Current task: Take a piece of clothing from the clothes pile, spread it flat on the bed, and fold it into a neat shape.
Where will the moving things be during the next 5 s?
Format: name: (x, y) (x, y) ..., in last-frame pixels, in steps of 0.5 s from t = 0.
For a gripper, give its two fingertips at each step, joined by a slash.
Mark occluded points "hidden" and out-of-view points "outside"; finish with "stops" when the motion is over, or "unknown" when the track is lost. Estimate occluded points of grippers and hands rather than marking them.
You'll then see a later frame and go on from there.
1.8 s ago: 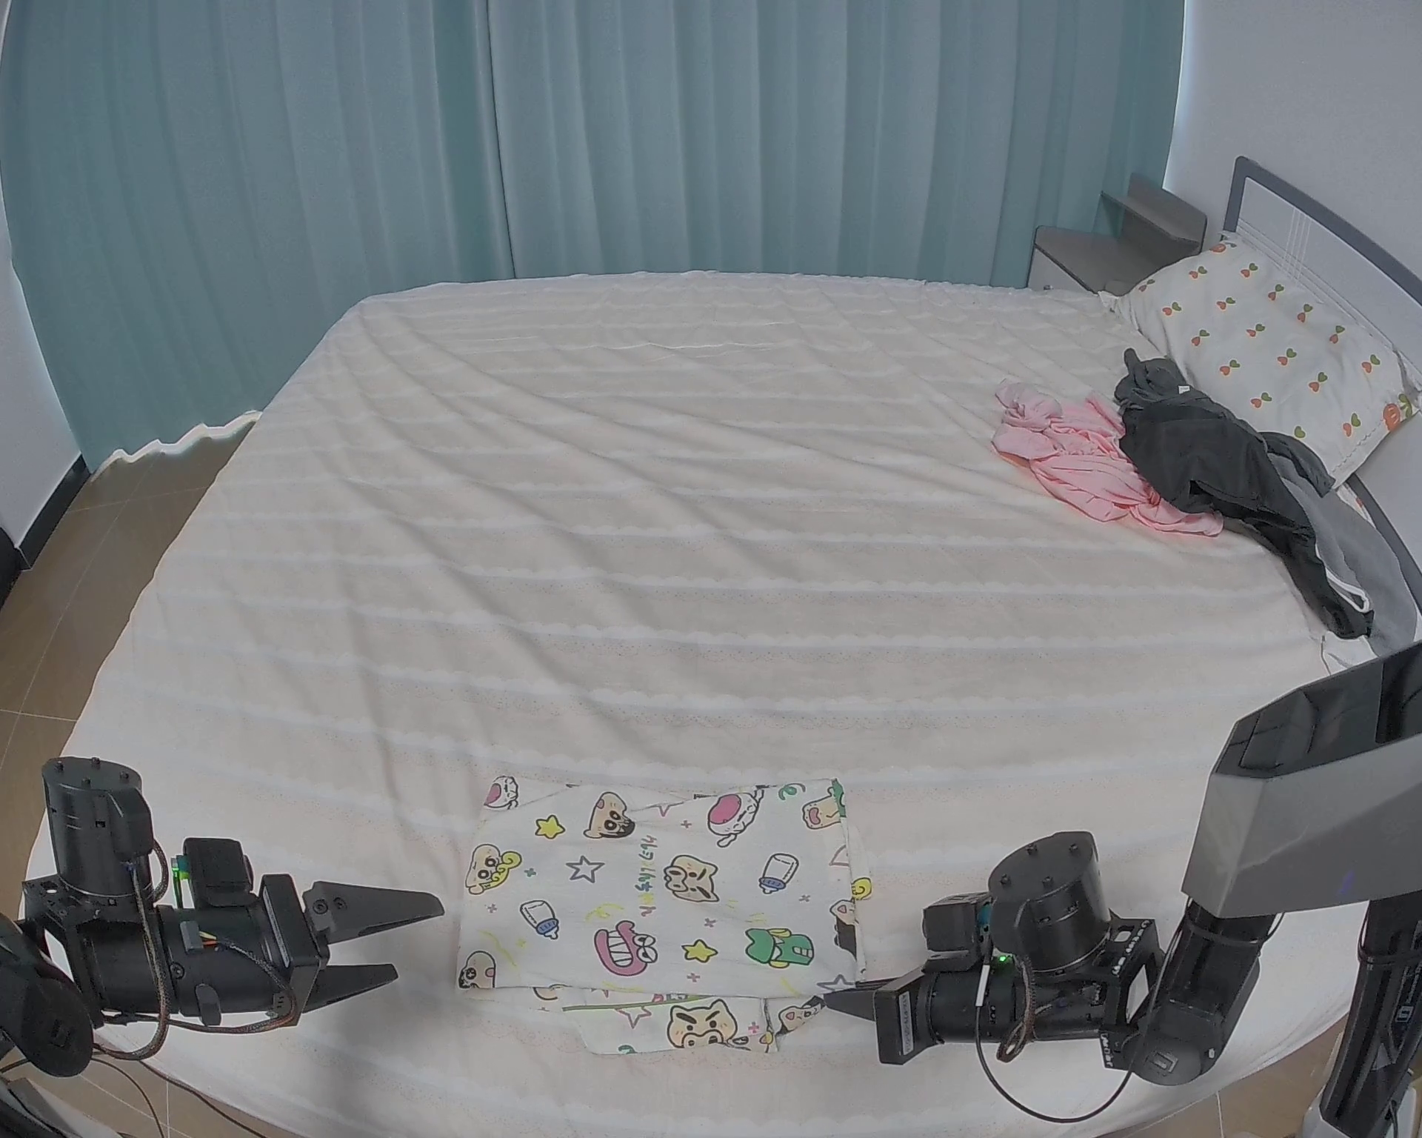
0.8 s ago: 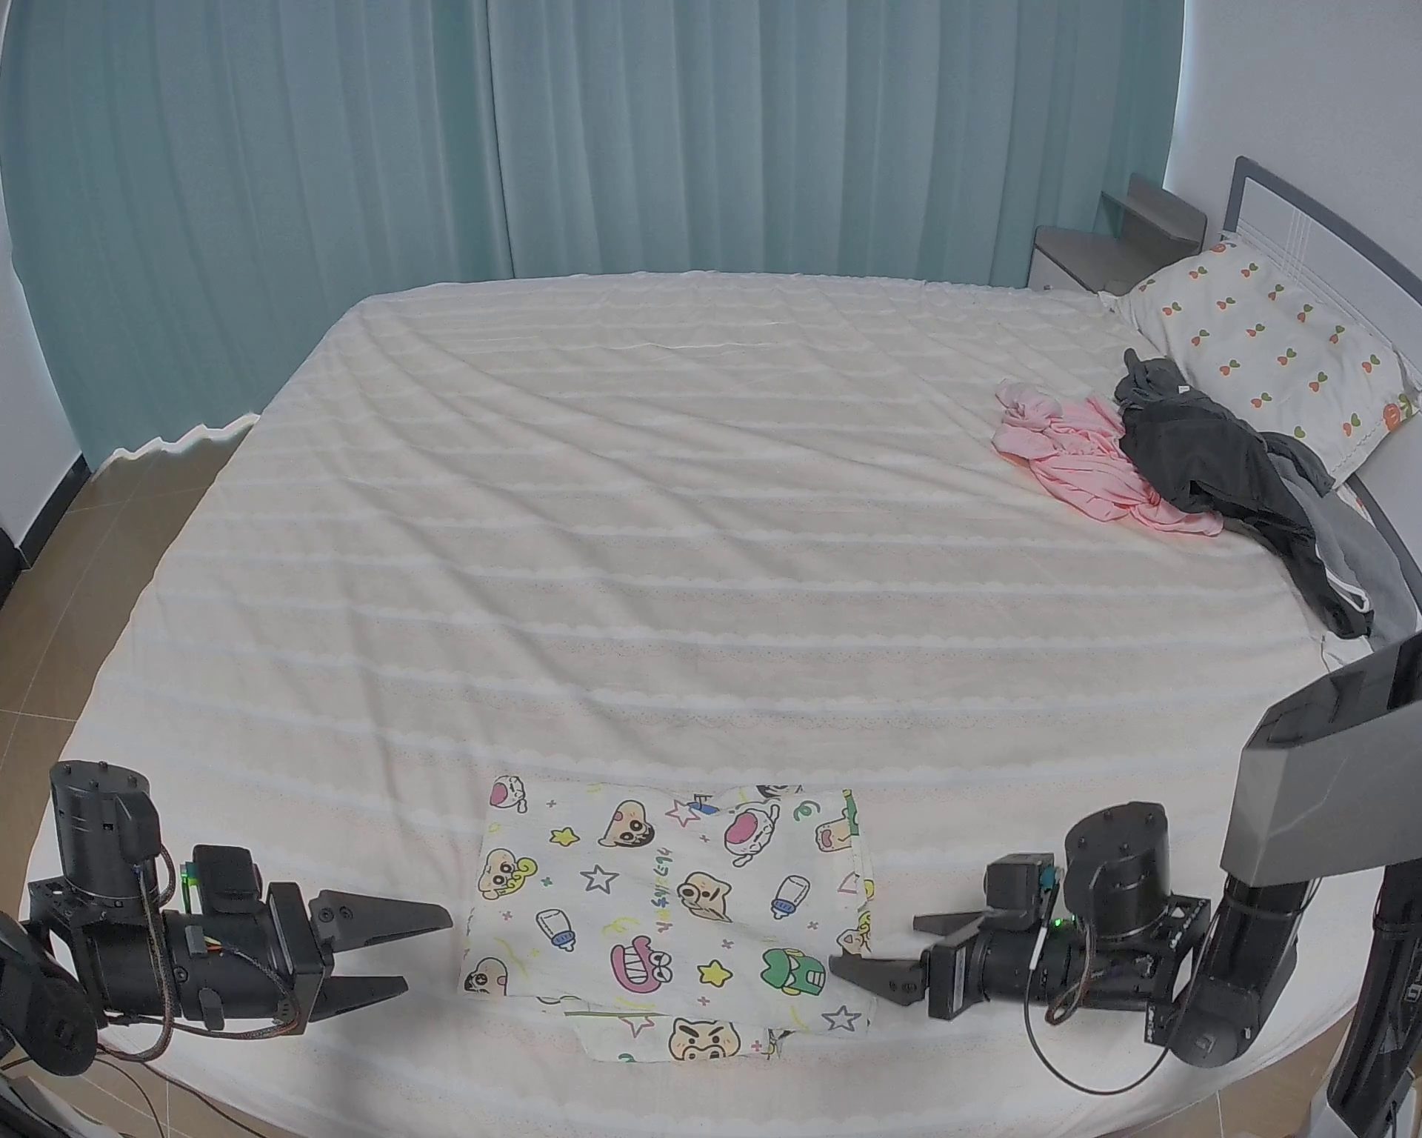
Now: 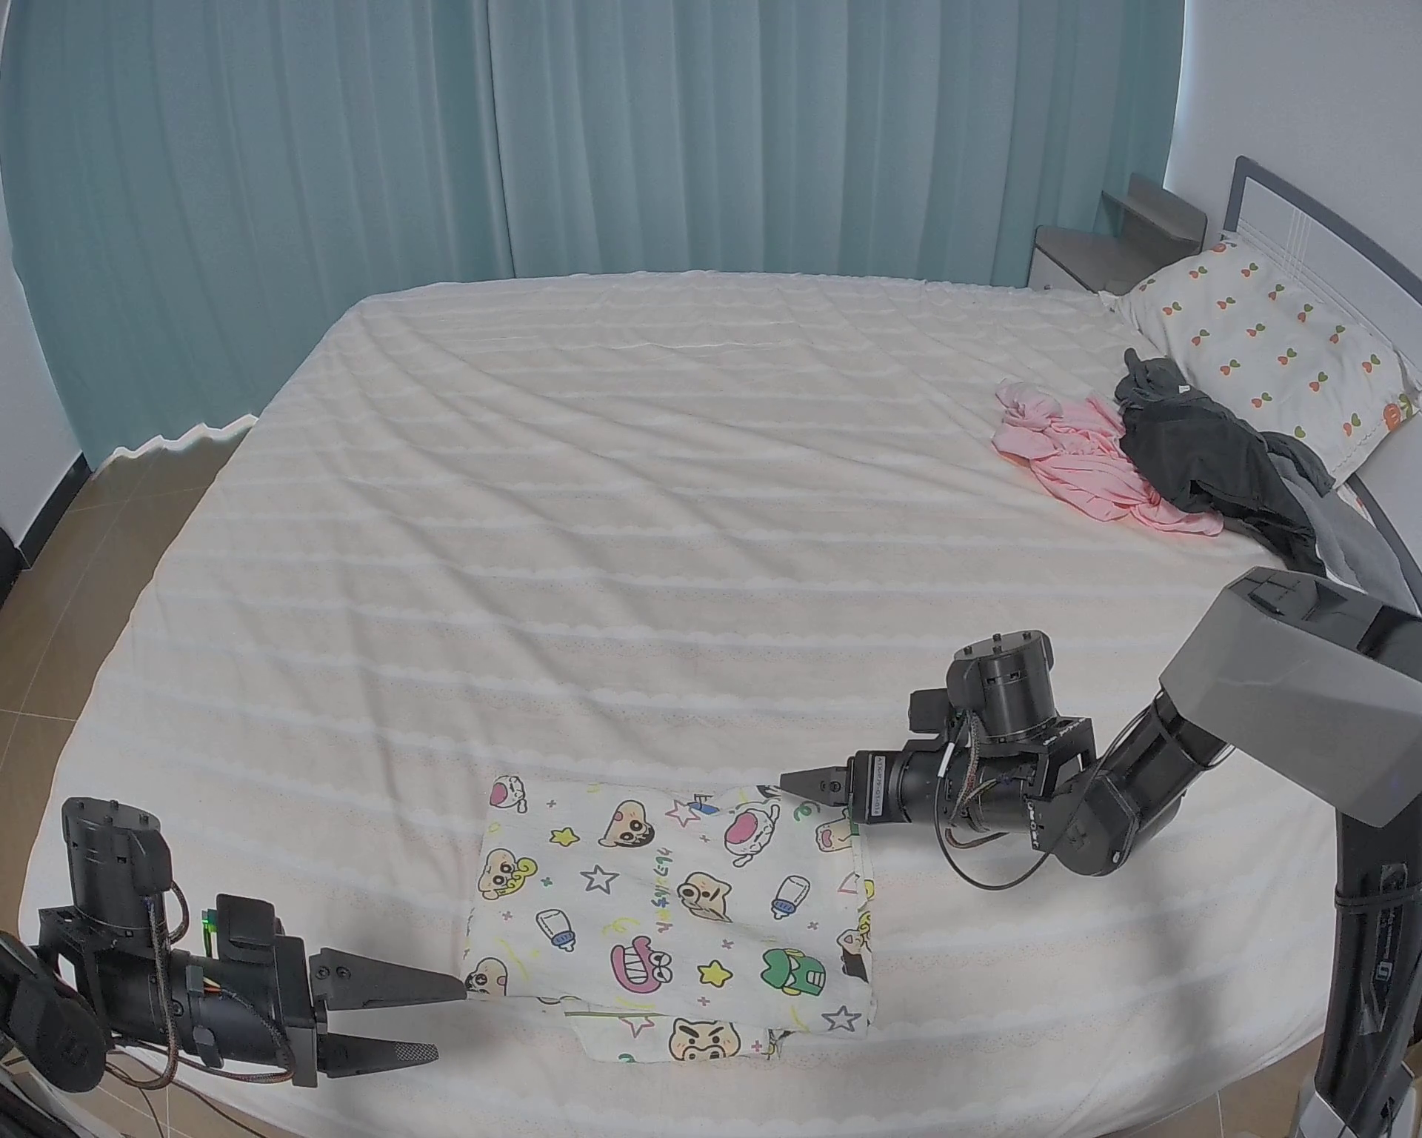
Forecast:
robot's left gripper: (435, 1051)/(460, 990) (434, 1055)/(460, 995) (432, 1054)/(458, 996) (429, 1052)/(455, 994) (428, 1051)/(454, 992) (428, 1050)/(454, 991) (414, 1028)/(439, 965) (378, 903)/(437, 859) (441, 890)/(518, 865) (498, 891)/(570, 858) (538, 903)/(612, 869)
robot's right gripper: (786, 780)/(870, 780) (778, 800)/(862, 799) (806, 796)/(810, 796) (825, 763)/(828, 763) (844, 769)/(848, 770) (851, 774)/(854, 775) (838, 771)/(888, 785) (861, 843)/(937, 857) (807, 893)/(889, 897) (774, 914)/(861, 915) (733, 916)/(821, 914)

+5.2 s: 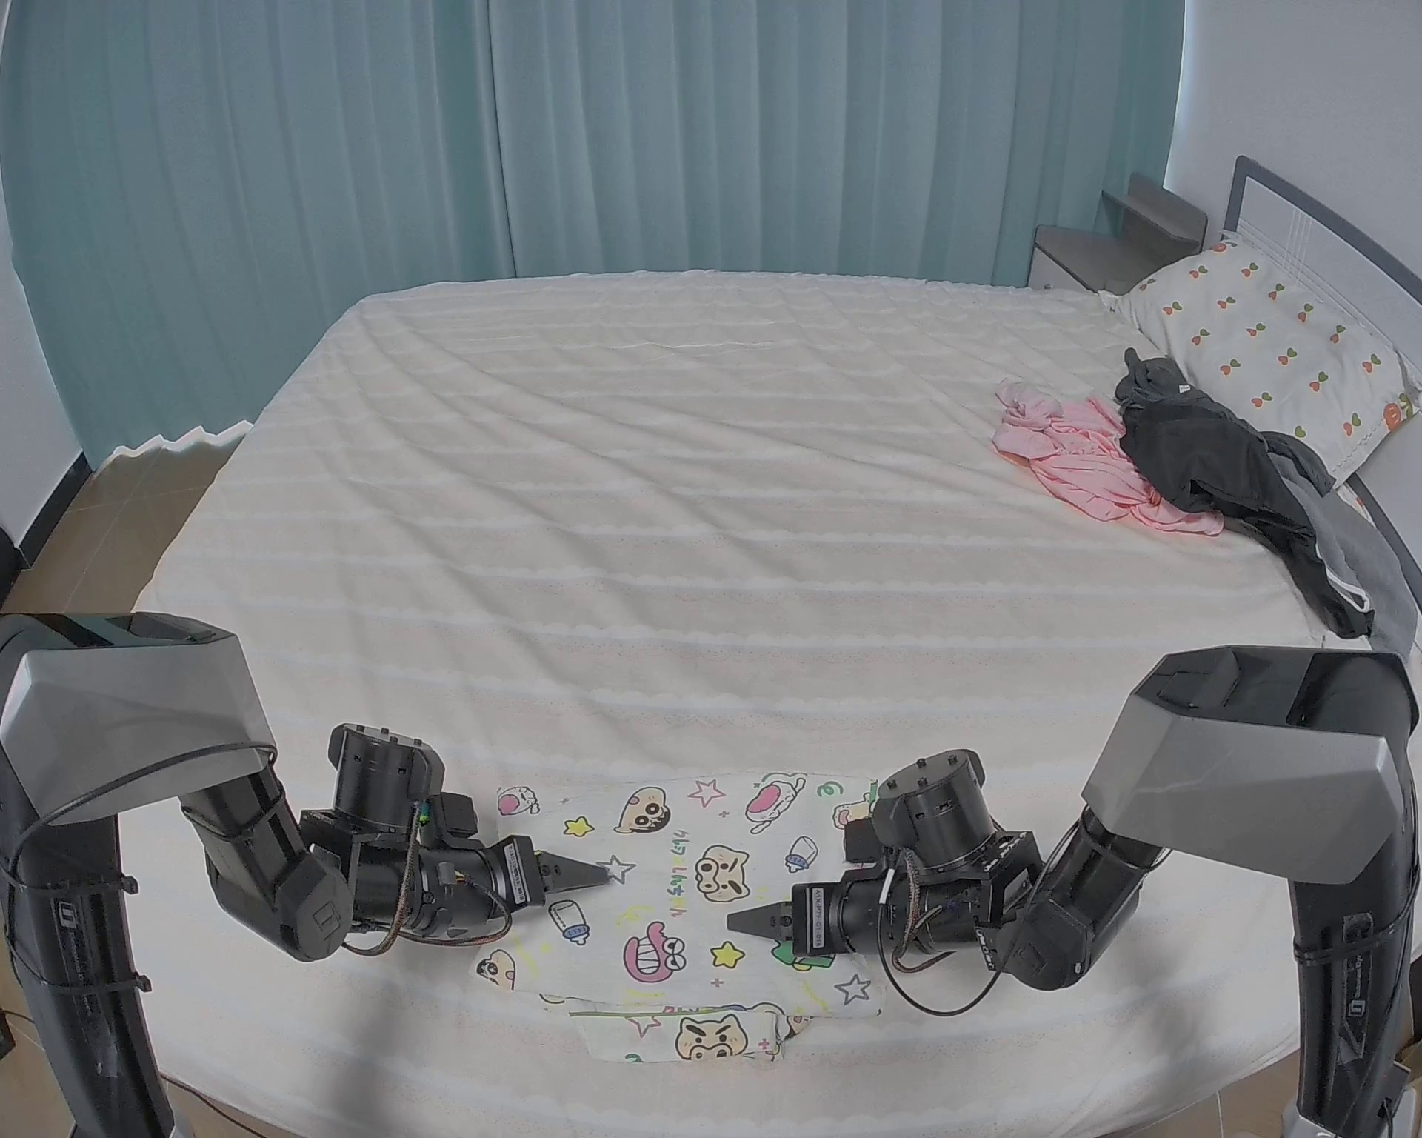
white cartoon-print shirt: (680, 907) (682, 906) (682, 882) (698, 878) (734, 871) (729, 878) (700, 927) (691, 942) (656, 942) stops
robot's left gripper: (549, 901)/(606, 876) (570, 881)/(578, 877) (569, 843)/(577, 838) (582, 841)/(590, 835) (624, 836)/(633, 829) (607, 844)/(616, 838) (586, 888)/(595, 883) (551, 908)/(560, 904) (501, 928)/(528, 918) (444, 970)/(527, 947) (421, 990)/(507, 977)
robot's right gripper: (732, 918)/(798, 916) (751, 909)/(757, 909) (744, 874)/(750, 874) (763, 852)/(769, 853) (810, 833)/(816, 833) (815, 850)/(820, 850) (795, 898)/(800, 898) (794, 927)/(800, 926) (761, 946)/(831, 938) (797, 939)/(882, 928) (842, 966)/(923, 951)

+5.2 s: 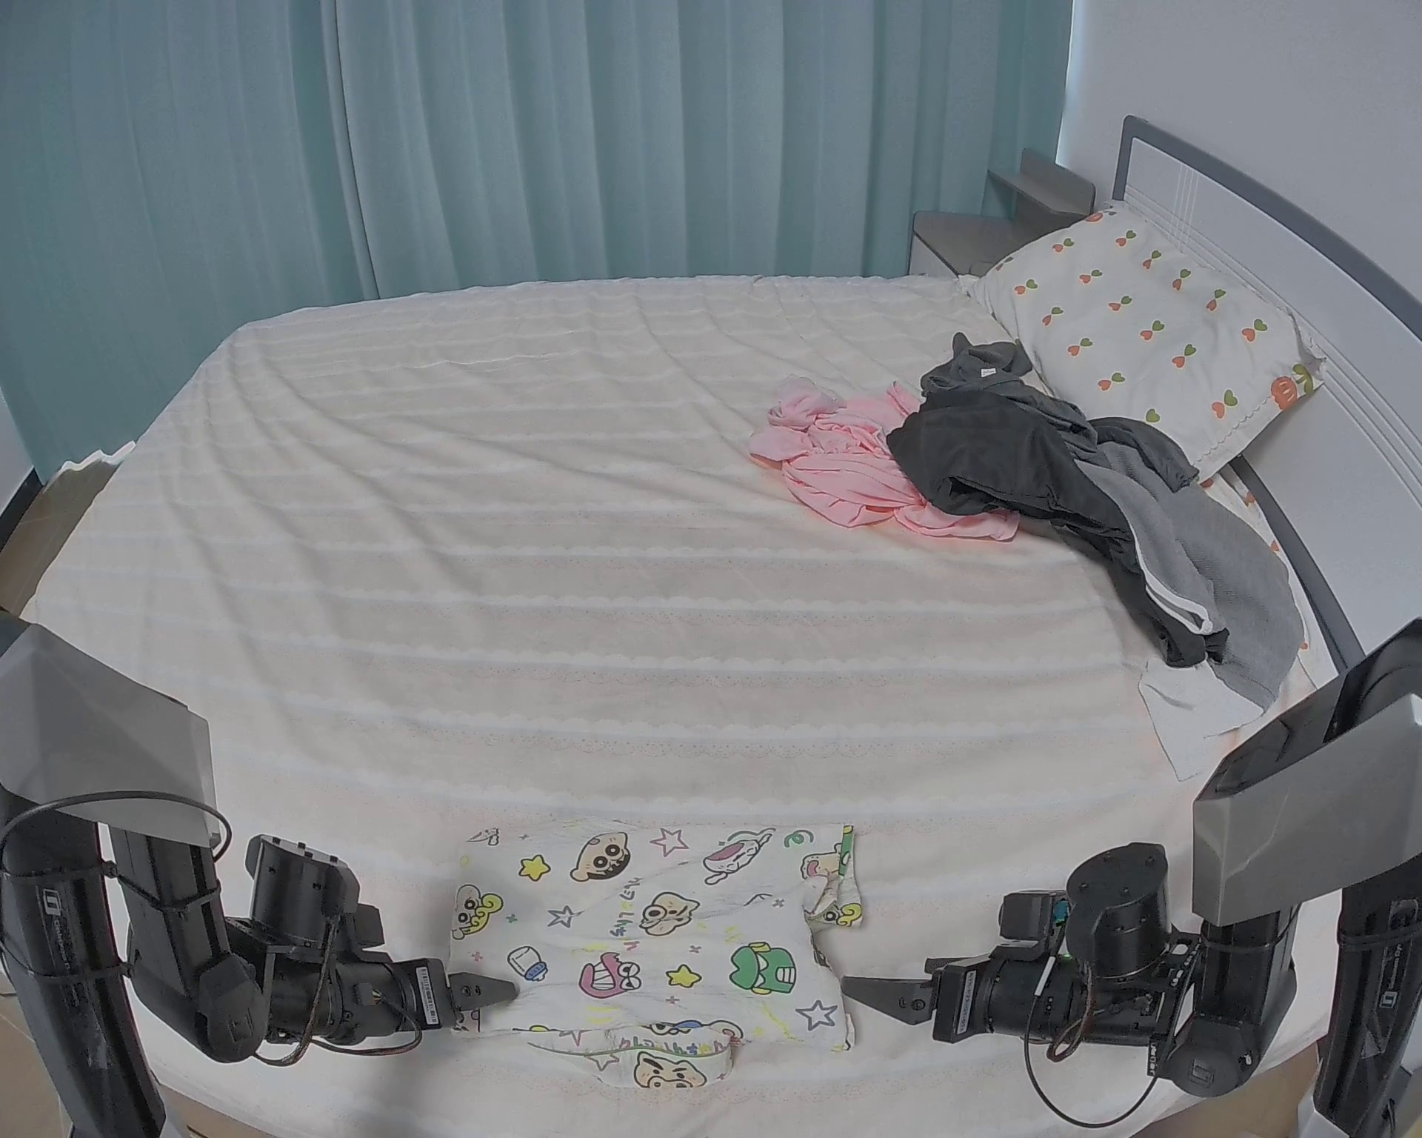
robot's left gripper: (423, 1004)/(510, 993) (456, 1021)/(482, 1018) (464, 1031)/(468, 1030) (454, 1044)/(458, 1044) (438, 1001)/(442, 1001) (405, 992)/(479, 963) (312, 865)/(380, 837) (158, 862)/(227, 856) (34, 891)/(83, 915) (112, 972)/(181, 1072) (74, 940)/(177, 998)
robot's right gripper: (848, 981)/(929, 965) (835, 1008)/(918, 987) (839, 1020)/(922, 997) (848, 1041)/(931, 1013) (885, 958)/(973, 943) (899, 929)/(986, 919) (1008, 836)/(1097, 834) (1218, 771)/(1294, 774) (1344, 862)/(1417, 833) (1329, 953)/(1408, 891) (1333, 951)/(1415, 888)

